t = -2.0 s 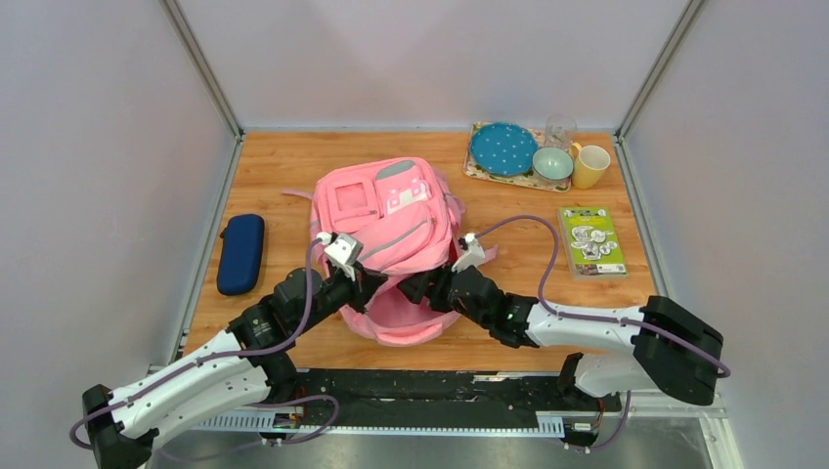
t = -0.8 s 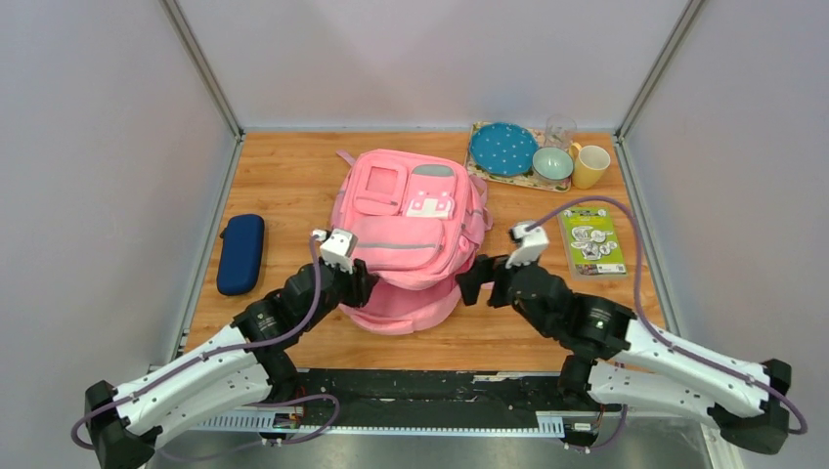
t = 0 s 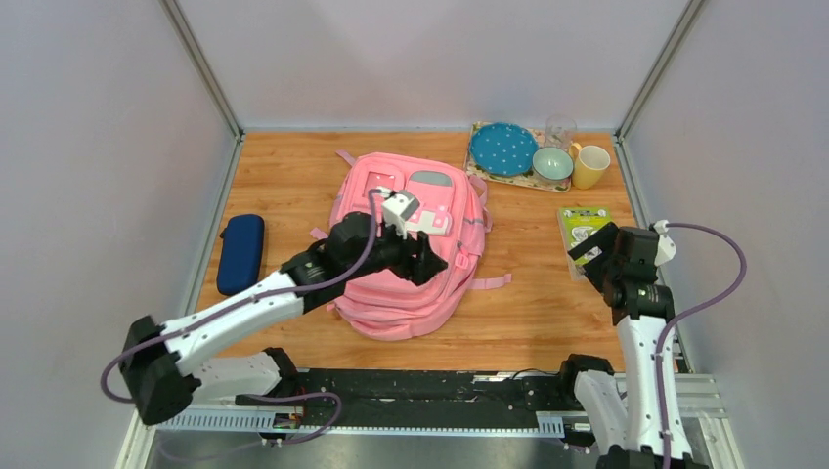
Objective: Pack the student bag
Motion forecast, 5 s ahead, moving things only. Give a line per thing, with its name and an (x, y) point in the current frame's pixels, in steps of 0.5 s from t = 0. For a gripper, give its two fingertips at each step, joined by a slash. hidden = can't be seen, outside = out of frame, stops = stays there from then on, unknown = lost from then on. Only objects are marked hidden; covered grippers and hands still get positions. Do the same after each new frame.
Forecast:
green book: (592, 242) (592, 242) (591, 242) (584, 243) (571, 247) (557, 251) (562, 270) (520, 239) (499, 232) (499, 241) (496, 246)
robot's left gripper: (424, 247)/(446, 262) (499, 233)/(518, 247) (523, 243)/(539, 254) (539, 242)/(556, 250) (541, 242)/(556, 247) (533, 256)/(535, 257) (539, 270)/(539, 270) (501, 240)/(501, 241) (465, 246)/(465, 246) (463, 254)/(464, 254) (449, 253)/(463, 264)
robot's right gripper: (574, 250)/(600, 281) (599, 224)/(626, 253) (605, 230)/(631, 256) (587, 232)/(610, 256) (571, 238)/(589, 259) (560, 254)/(572, 274) (566, 250)/(584, 277) (567, 234)/(588, 256) (542, 239)/(555, 255) (505, 244)/(515, 254) (501, 246)/(503, 248)

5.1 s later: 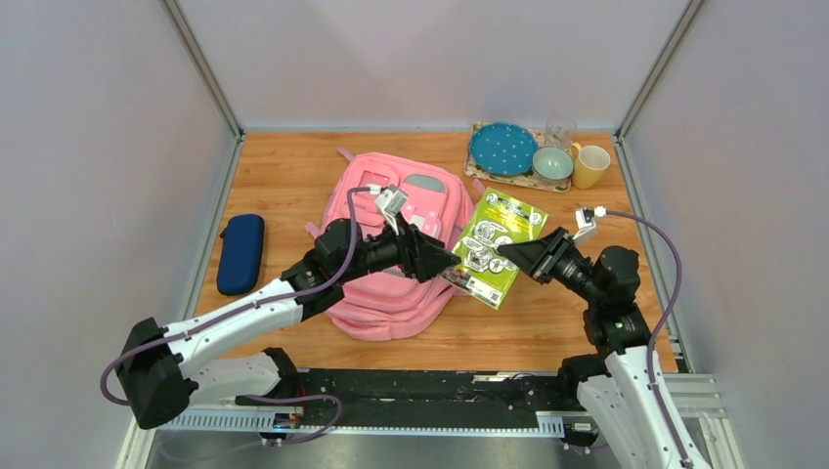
green book: (495, 247) (488, 253) (485, 259) (453, 251) (408, 237) (404, 235) (407, 232) (466, 238) (510, 250) (514, 257) (520, 263)
robot's left gripper: (446, 245)/(460, 258) (464, 226)/(476, 237) (473, 236)/(474, 246) (426, 250)/(429, 251) (394, 234)/(397, 233) (386, 232)/(387, 230) (385, 231)/(386, 230) (376, 242)/(399, 247) (350, 302)/(372, 323) (360, 314)/(366, 323) (380, 316)/(380, 316)
robot's right gripper: (499, 247)/(501, 249) (494, 250)/(494, 251) (492, 258)/(492, 258) (502, 244)/(513, 252) (459, 284)/(473, 292) (432, 266)/(443, 278) (410, 258)/(411, 261) (462, 263)/(465, 266) (506, 278)/(509, 281) (506, 281)/(509, 285) (511, 284)/(515, 288)

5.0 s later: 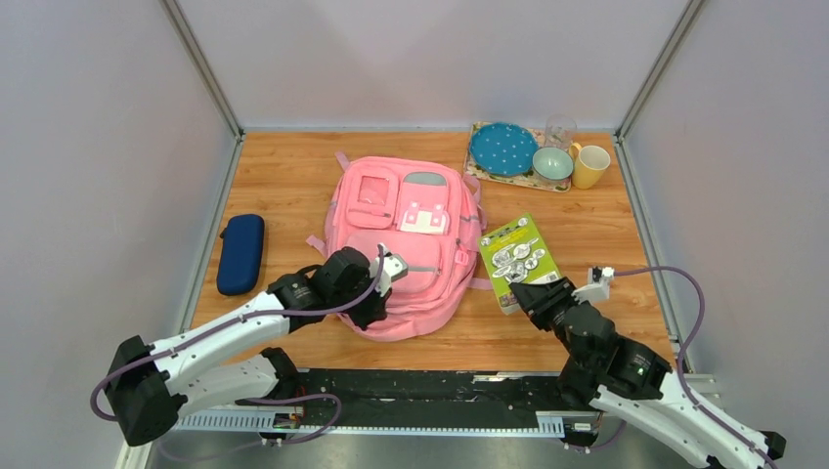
pink backpack: (403, 247) (421, 243) (424, 246) (424, 251) (424, 251) (424, 251) (424, 249) (421, 241) stops
green book: (521, 263) (552, 271) (560, 275) (561, 277) (561, 277) (560, 279) (553, 286) (531, 287) (502, 287) (478, 275) (456, 258)
robot's left gripper: (385, 316)/(385, 316) (443, 296)/(443, 296) (449, 313)/(449, 313) (448, 322)/(451, 325) (448, 327)/(451, 331) (446, 326)/(446, 326) (452, 311)/(452, 311) (444, 266)/(444, 266) (447, 261)/(447, 261) (449, 260)/(449, 260) (453, 270)/(453, 270)
robot's right gripper: (513, 285)/(517, 289) (548, 292)/(552, 297) (551, 301)/(556, 305) (552, 301)/(557, 305) (552, 301)/(557, 305) (552, 301)/(557, 305) (550, 307)/(555, 311) (529, 312)/(533, 316) (502, 302)/(504, 306) (478, 296)/(479, 301) (457, 274)/(458, 278)

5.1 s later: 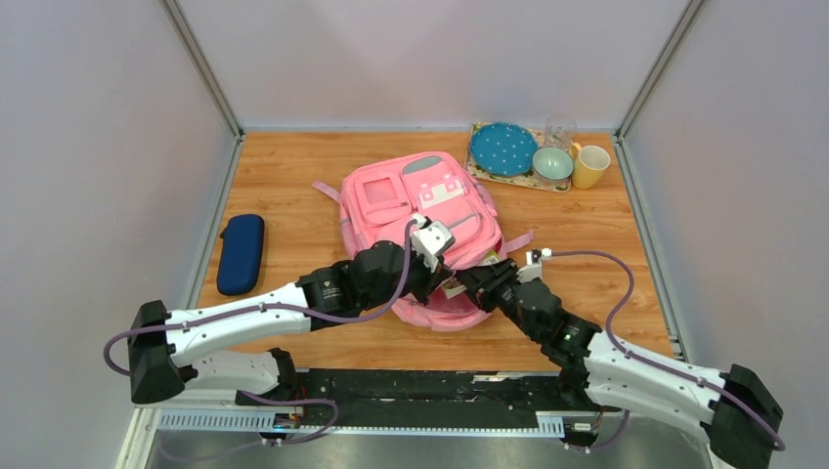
pink backpack: (422, 238) (419, 240) (419, 242) (419, 244) (417, 246) (430, 261) (448, 269) stops
robot's left gripper: (453, 271)/(453, 271) (451, 271)/(451, 271) (448, 268)/(448, 268) (446, 274)/(446, 274) (441, 279)/(441, 279) (443, 295)/(443, 295) (439, 307)/(439, 307) (427, 306)/(444, 330) (366, 290)/(394, 305) (362, 304)/(385, 307) (381, 302)/(389, 302)
robot's right gripper: (454, 268)/(455, 272) (417, 239)/(419, 243) (425, 241)/(439, 262) (436, 270)/(444, 279) (424, 261)/(428, 265) (451, 289)/(467, 300) (505, 314)/(518, 325) (524, 313)/(543, 327) (497, 314)/(520, 330) (490, 310)/(514, 327) (492, 309)/(516, 328)

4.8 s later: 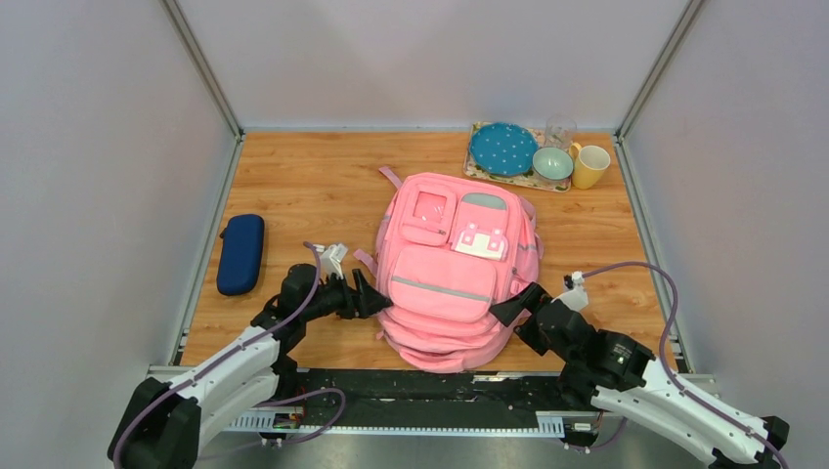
pink backpack: (456, 271) (448, 267) (436, 260) (417, 250) (422, 249) stops
robot's left gripper: (374, 301)/(392, 302) (387, 302)/(387, 302) (377, 295)/(377, 295) (388, 307)/(388, 307) (401, 306)/(401, 306) (407, 307)/(407, 307) stops
robot's right gripper: (492, 309)/(515, 327) (492, 307)/(520, 326) (469, 265)/(499, 280) (481, 263)/(510, 272) (419, 345)/(451, 340) (406, 346)/(429, 345) (409, 335)/(427, 335) (419, 330)/(421, 330) stops

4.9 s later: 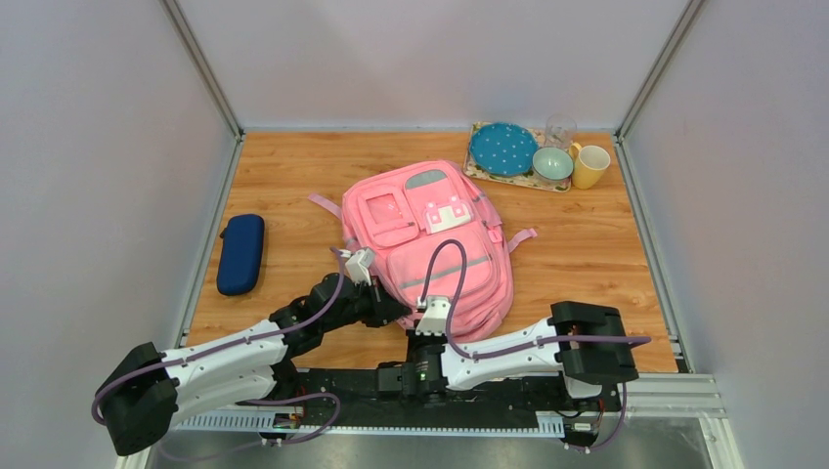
robot's left gripper: (410, 310)/(410, 310) (389, 303)/(389, 303) (381, 302)/(381, 302) (369, 303)/(380, 304) (355, 311)/(375, 308) (377, 342)/(397, 340) (390, 330)/(405, 327) (397, 329)/(397, 329) (398, 330)/(398, 330) (395, 328)/(395, 328) (382, 317)/(382, 317)
robot's right gripper: (422, 335)/(422, 335) (433, 346)/(433, 346) (443, 342)/(443, 342) (445, 337)/(445, 337) (440, 338)/(440, 338) (441, 338)/(441, 338) (442, 340)/(442, 340) (439, 340)/(440, 340) (436, 342)/(439, 342) (444, 339)/(444, 339) (454, 329)/(454, 329)

